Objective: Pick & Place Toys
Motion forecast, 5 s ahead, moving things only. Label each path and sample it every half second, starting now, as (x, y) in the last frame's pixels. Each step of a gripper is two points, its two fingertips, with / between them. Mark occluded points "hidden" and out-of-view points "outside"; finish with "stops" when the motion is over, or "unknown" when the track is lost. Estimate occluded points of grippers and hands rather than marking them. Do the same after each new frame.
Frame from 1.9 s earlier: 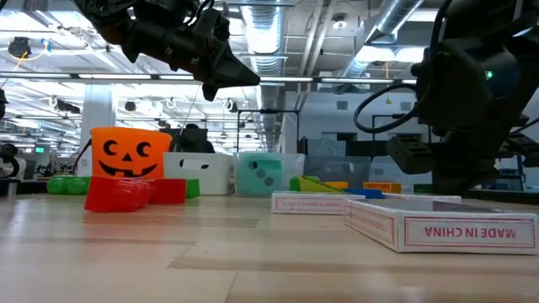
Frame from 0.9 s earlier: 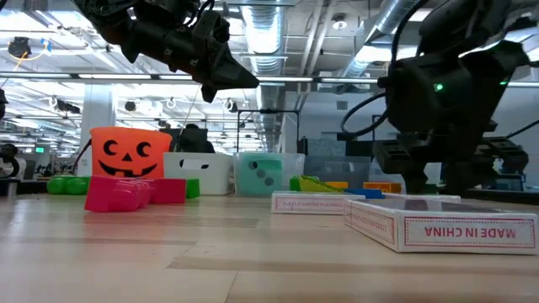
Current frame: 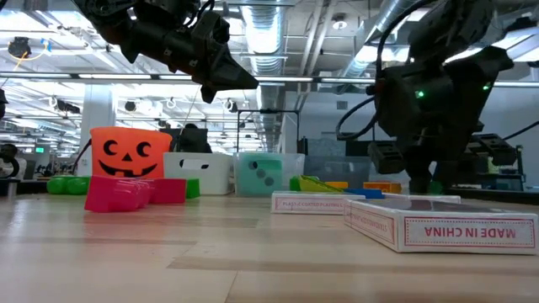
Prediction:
green toy block: (434, 188) (410, 114) (407, 94) (409, 132) (410, 171) (411, 186) (411, 186) (411, 186) (411, 186) (411, 186) hidden
robot's left gripper: (257, 84)/(257, 84) (257, 84)/(257, 84) (254, 91)/(254, 91) (254, 91)/(254, 91) (253, 94)/(253, 94) (251, 99)/(251, 99) (251, 99)/(251, 99) (253, 96)/(253, 96) (252, 98)/(252, 98) (250, 101)/(250, 101) (250, 102)/(250, 102)
robot's right gripper: (416, 194)/(427, 193) (394, 118)/(403, 115) (396, 99)/(404, 96) (372, 131)/(379, 130) (382, 138)/(392, 136) (372, 138)/(390, 131) (364, 119)/(383, 117) (400, 140)/(423, 145) (376, 151)/(398, 157) (378, 180)/(400, 184) (373, 200)/(391, 201)

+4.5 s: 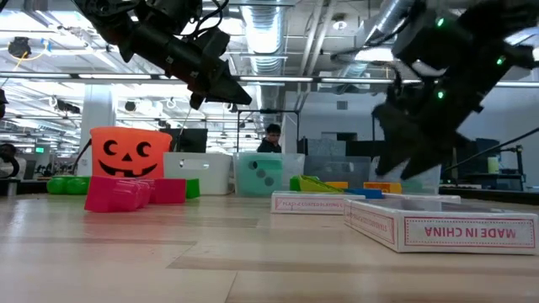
orange toy block: (382, 189) (382, 189) (376, 182) (375, 147) (402, 114) (396, 151) (387, 186) stops
robot's left gripper: (250, 101)/(250, 101) (250, 102)/(250, 102) (249, 102)/(249, 102) (248, 104)/(248, 104) (247, 105)/(247, 105) (247, 106)/(247, 106) (247, 106)/(247, 106) (252, 98)/(252, 98) (264, 64)/(264, 64) (264, 68)/(264, 68) (258, 44)/(258, 44)
robot's right gripper: (377, 176)/(400, 180) (372, 200)/(392, 202) (372, 190)/(379, 191) (370, 151)/(377, 150) (397, 118)/(406, 116) (398, 122)/(412, 117) (382, 110)/(402, 105) (379, 103)/(404, 110) (375, 140)/(409, 141) (373, 118)/(411, 131) (414, 145)/(456, 153)

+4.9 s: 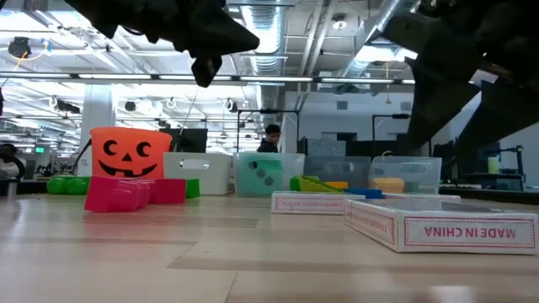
robot's right gripper: (413, 146)/(456, 154) (422, 152)/(465, 159) (404, 142)/(443, 148) (403, 145)/(441, 152) (392, 139)/(427, 147) (374, 134)/(423, 148) (394, 158)/(447, 161) (394, 191)/(456, 191) (409, 200)/(476, 197) (411, 208)/(480, 205) (404, 208)/(470, 204)

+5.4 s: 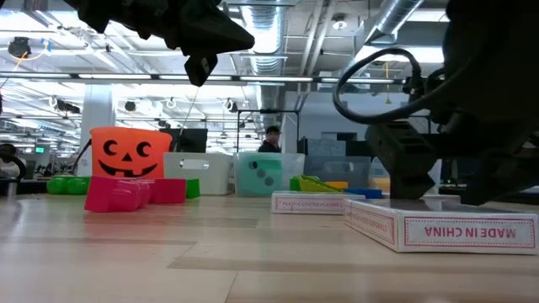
white playing card box: (420, 203) (420, 203) (420, 203) (415, 190) (390, 126) (357, 127) (336, 134) hidden hidden hidden hidden
robot's left gripper: (252, 42)/(252, 42) (252, 42)/(252, 42) (252, 42)/(252, 42) (252, 42)/(252, 42) (248, 42)/(248, 42) (241, 14)/(241, 14) outside outside outside outside outside
robot's right gripper: (393, 209)/(459, 207) (389, 208)/(454, 205) (396, 212)/(459, 212) (403, 206)/(453, 206) (367, 122)/(407, 120) (341, 125)/(370, 115) (302, 151)/(324, 144) (306, 159)/(329, 153) (309, 162)/(337, 151) (315, 107)/(341, 102) outside

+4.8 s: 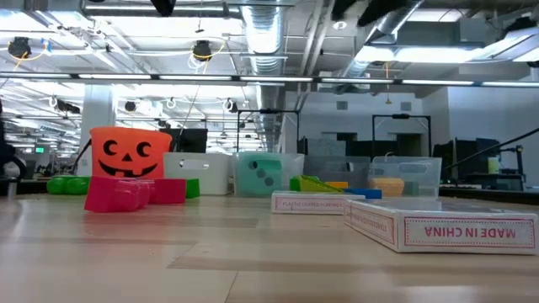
robot's left gripper: outside outside (274, 50)/(274, 50) (288, 77)/(288, 77) (290, 75)/(290, 75) (290, 74)/(290, 74) (290, 74)/(290, 74) (287, 83)/(287, 83) stops
robot's right gripper: (333, 18)/(357, 28) outside (397, 58)/(423, 79) (353, 89)/(381, 103) (400, 151)/(372, 140) (434, 154)/(414, 166) (428, 146)/(403, 172) (395, 147)/(378, 169) (386, 151)/(373, 170) (387, 158)/(374, 174) (384, 158)/(372, 174)

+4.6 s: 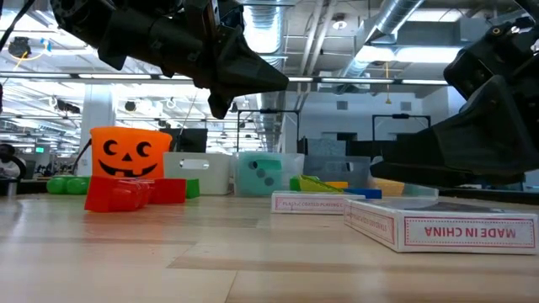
blue toy block: (363, 195) (363, 195) (363, 195) (363, 195) (363, 195) (363, 195) (363, 195) (365, 195) (367, 195) (364, 189) (358, 181)
robot's left gripper: (287, 83)/(287, 83) (287, 83)/(287, 83) (286, 87)/(286, 87) (276, 107)/(276, 107) (265, 130)/(265, 130) (273, 125)/(273, 125) (280, 136)/(281, 131) (301, 175)/(306, 169) (298, 178)/(306, 174) (275, 198)/(283, 195) (275, 194)/(283, 193)
robot's right gripper: (387, 158)/(374, 174) (384, 158)/(372, 174) (385, 159)/(372, 176) (384, 159)/(372, 176) (376, 160)/(367, 177) (366, 161)/(361, 177) (365, 162)/(358, 179) (369, 164)/(360, 181) (367, 150)/(356, 179) (355, 174)/(368, 189) (356, 196)/(373, 204)

